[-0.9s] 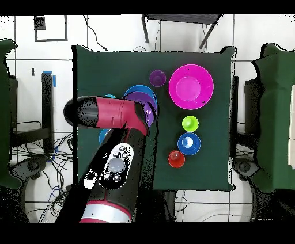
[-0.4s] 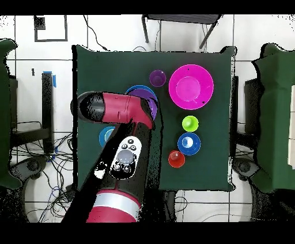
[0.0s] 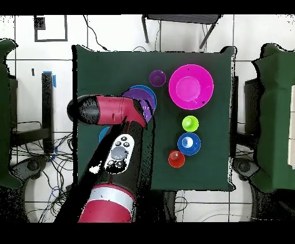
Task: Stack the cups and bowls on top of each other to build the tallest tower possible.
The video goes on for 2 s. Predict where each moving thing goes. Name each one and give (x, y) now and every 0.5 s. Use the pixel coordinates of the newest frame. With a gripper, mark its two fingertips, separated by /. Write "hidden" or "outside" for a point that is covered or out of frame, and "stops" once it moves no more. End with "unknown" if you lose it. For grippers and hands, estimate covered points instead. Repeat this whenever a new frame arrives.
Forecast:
gripper: (116, 105)/(116, 105) (119, 101)/(119, 101) (120, 101)/(120, 101) (123, 103)/(123, 103) (127, 105)/(127, 105)

